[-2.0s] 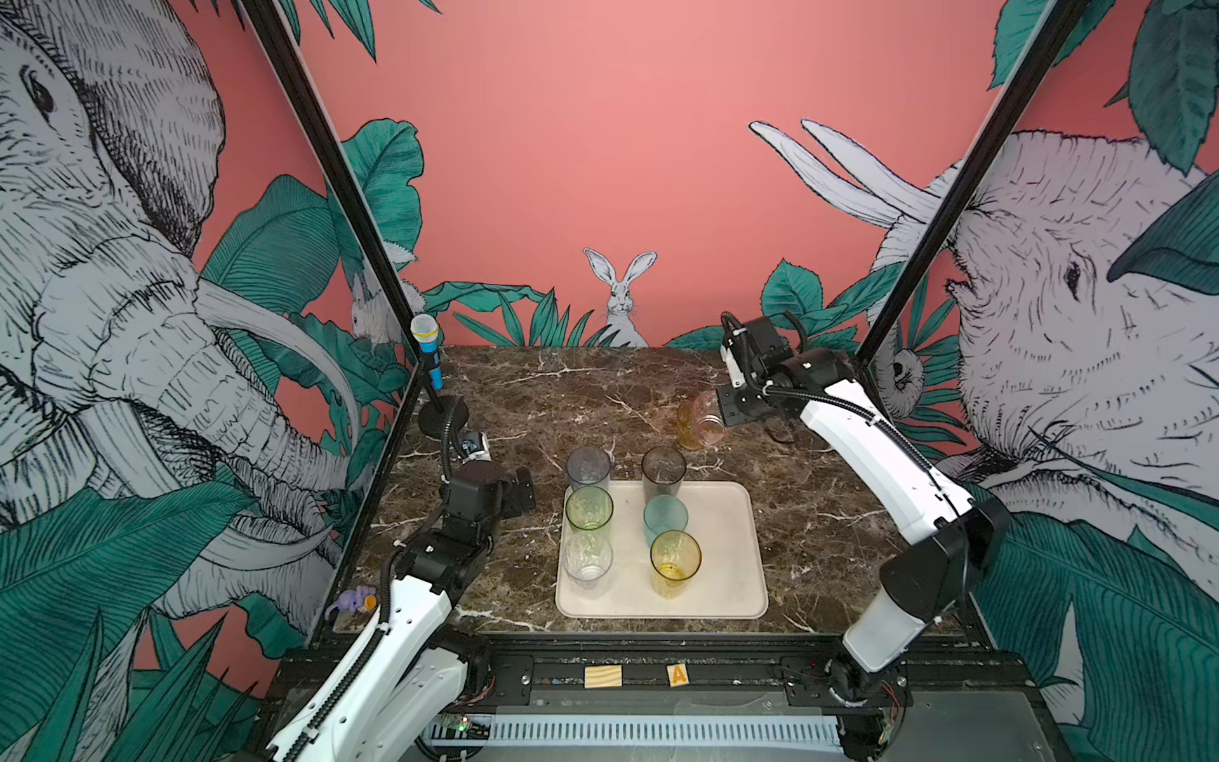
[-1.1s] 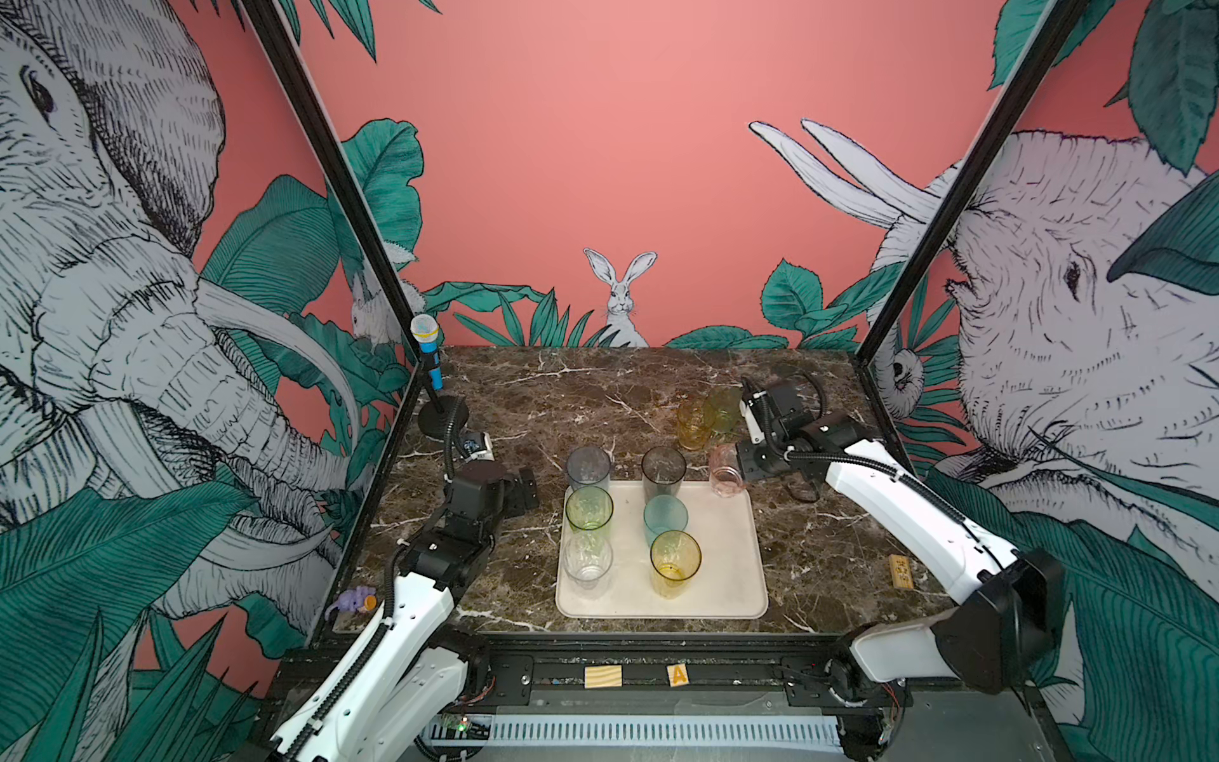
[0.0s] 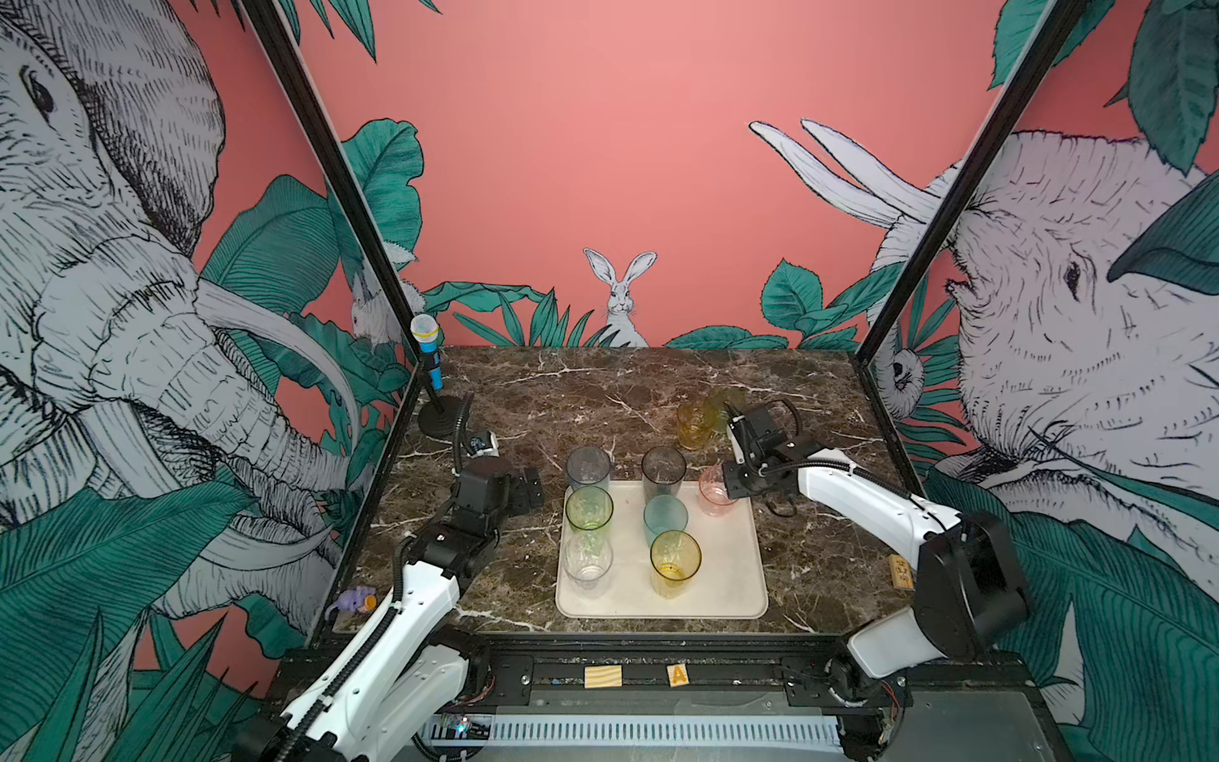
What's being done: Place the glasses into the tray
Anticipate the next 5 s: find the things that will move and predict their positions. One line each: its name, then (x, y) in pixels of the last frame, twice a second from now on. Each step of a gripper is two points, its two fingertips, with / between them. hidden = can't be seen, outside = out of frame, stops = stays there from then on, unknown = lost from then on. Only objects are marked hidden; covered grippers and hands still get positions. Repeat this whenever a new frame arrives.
robot's right gripper: (738, 482)/(739, 482) (737, 482)/(739, 482) (731, 484)/(746, 482) (728, 480)/(752, 477) (720, 443)/(754, 439) (704, 404)/(744, 403) (698, 399)/(737, 404) (703, 405)/(739, 416) (702, 416)/(733, 426) (704, 416)/(726, 425) (708, 419)/(722, 426)

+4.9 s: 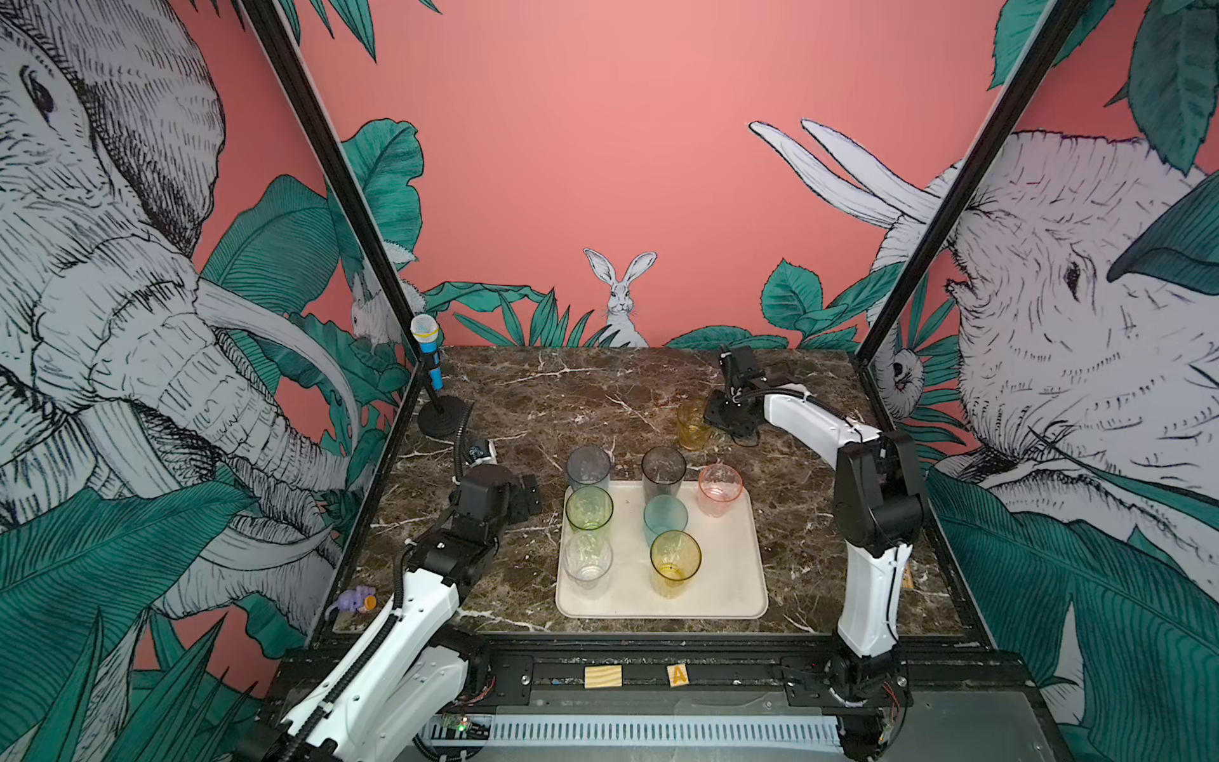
short amber glass: (695, 423) (695, 423) (692, 424) (689, 424) (684, 423) (689, 406) (706, 400) (728, 416) (744, 441) (750, 474) (747, 520)
robot's right gripper: (708, 419)/(723, 426) (707, 421)/(717, 425) (706, 422)/(712, 425) (706, 427)/(707, 427) (699, 428)/(701, 429) (704, 399)/(706, 400) (726, 404)/(728, 404) (752, 413)/(753, 413) (769, 440)/(771, 440) (773, 472)/(775, 472) (768, 517)/(769, 517)

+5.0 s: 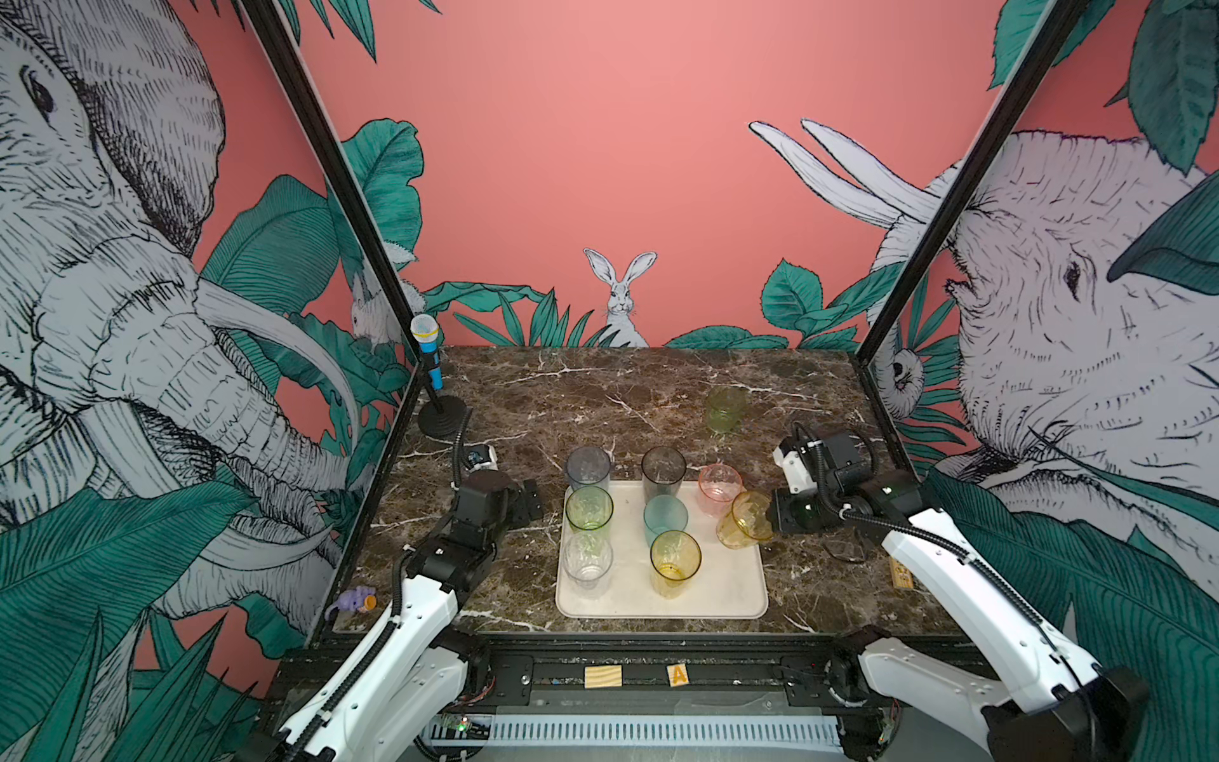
short amber glass: (747, 520) (735, 537) (728, 535) stops
robot's right gripper: (768, 517)/(769, 517) (754, 532)/(756, 532) (747, 532)/(749, 532) (746, 528)/(748, 527) (743, 525)/(746, 524) (735, 525)/(752, 523) (732, 506)/(753, 504) (742, 473)/(768, 468) (754, 433)/(786, 430) (734, 396)/(763, 396) (734, 390)/(760, 392)

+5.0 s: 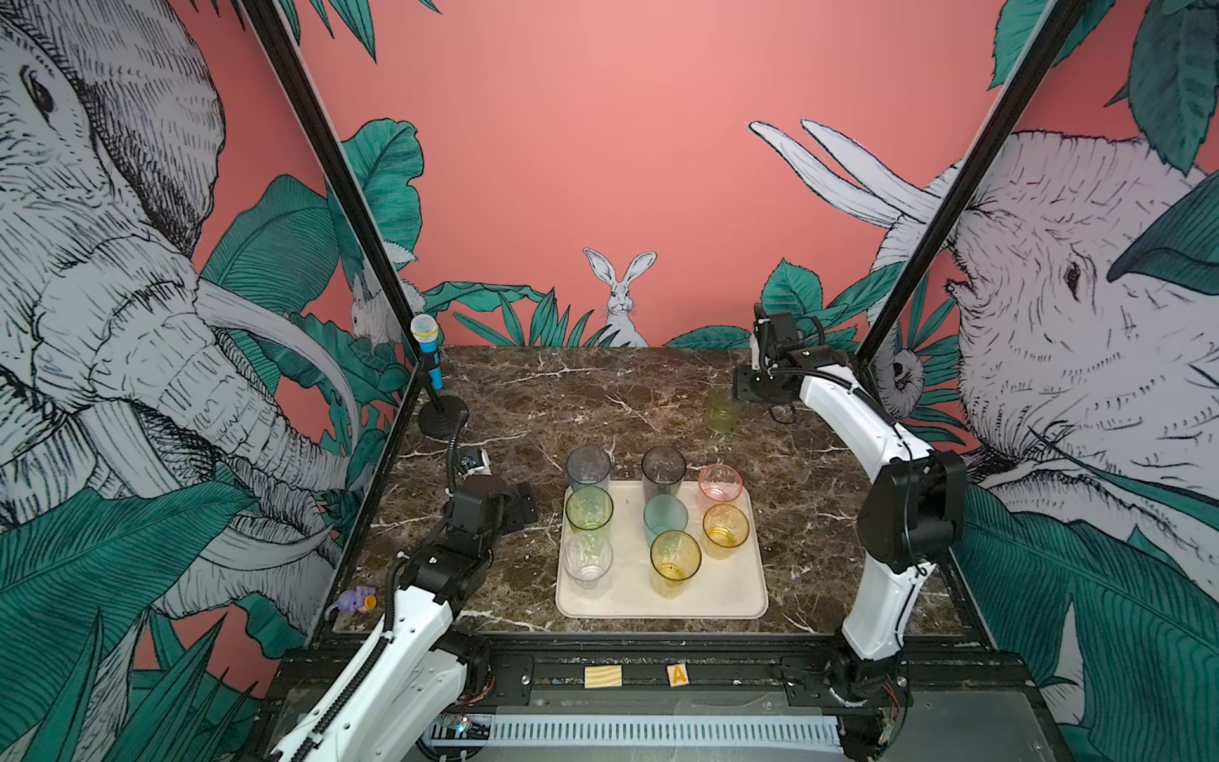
short green glass: (724, 410) (724, 410) (724, 410) (724, 410) (724, 410) (722, 408) (735, 398) (748, 389) (767, 396) (783, 423) (793, 458)
robot's right gripper: (734, 390)/(760, 392) (735, 391)/(757, 394) (734, 397)/(753, 400) (734, 403)/(749, 405) (735, 403)/(745, 405) (739, 405)/(741, 405) (742, 407)/(744, 407) (767, 384)/(769, 384) (788, 393)/(791, 393) (807, 422)/(809, 422) (817, 453)/(820, 454)

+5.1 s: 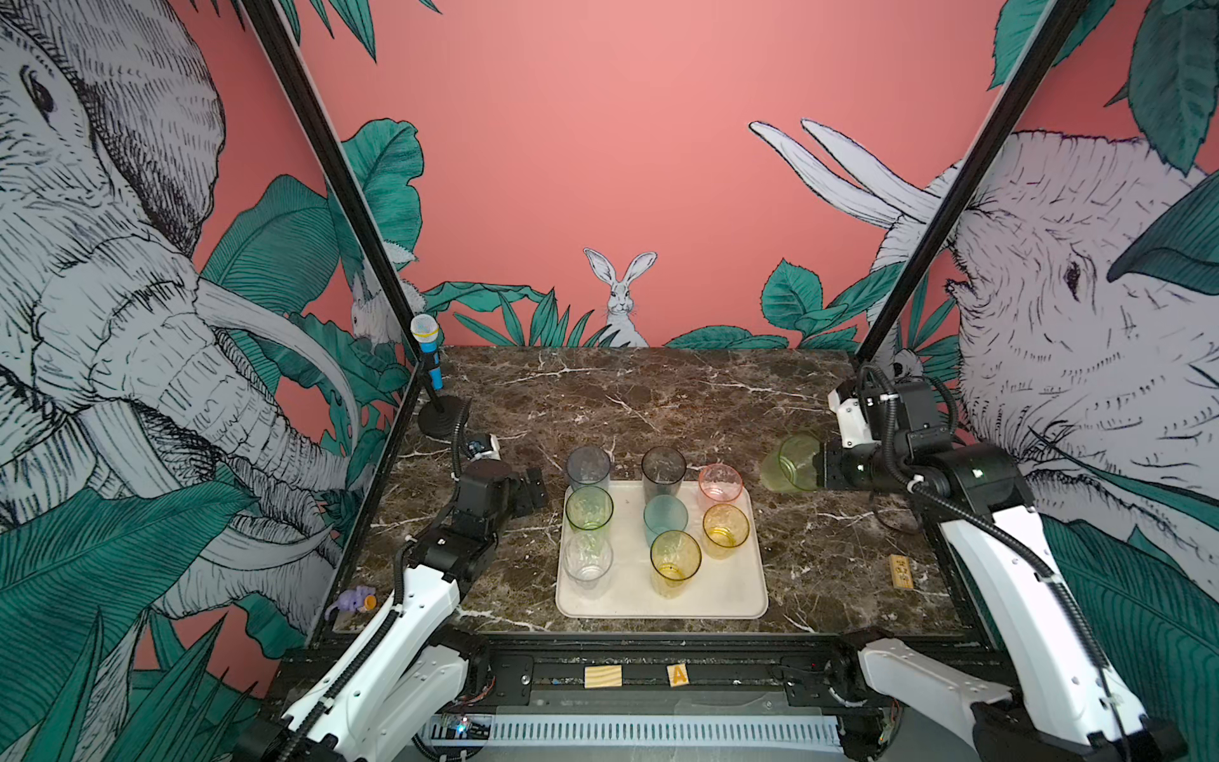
short green glass: (794, 465) (779, 531) (756, 568) (739, 580) (732, 578) stops
robot's left gripper: (490, 483)/(539, 471) (491, 483)/(539, 471) (493, 485)/(541, 472) (494, 488)/(542, 476) (493, 488)/(541, 476) (490, 488)/(538, 476) (488, 491)/(537, 478) (487, 491)/(536, 478) (484, 474)/(534, 463) (469, 446)/(521, 439) (441, 460)/(492, 455)
robot's right gripper: (815, 462)/(817, 462) (799, 523)/(801, 522) (773, 559)/(775, 558) (754, 570)/(756, 569) (749, 567)/(751, 567) (745, 569)/(747, 569) (741, 572)/(753, 568) (736, 554)/(759, 547) (750, 498)/(790, 488) (782, 436)/(837, 436) (814, 442)/(865, 453)

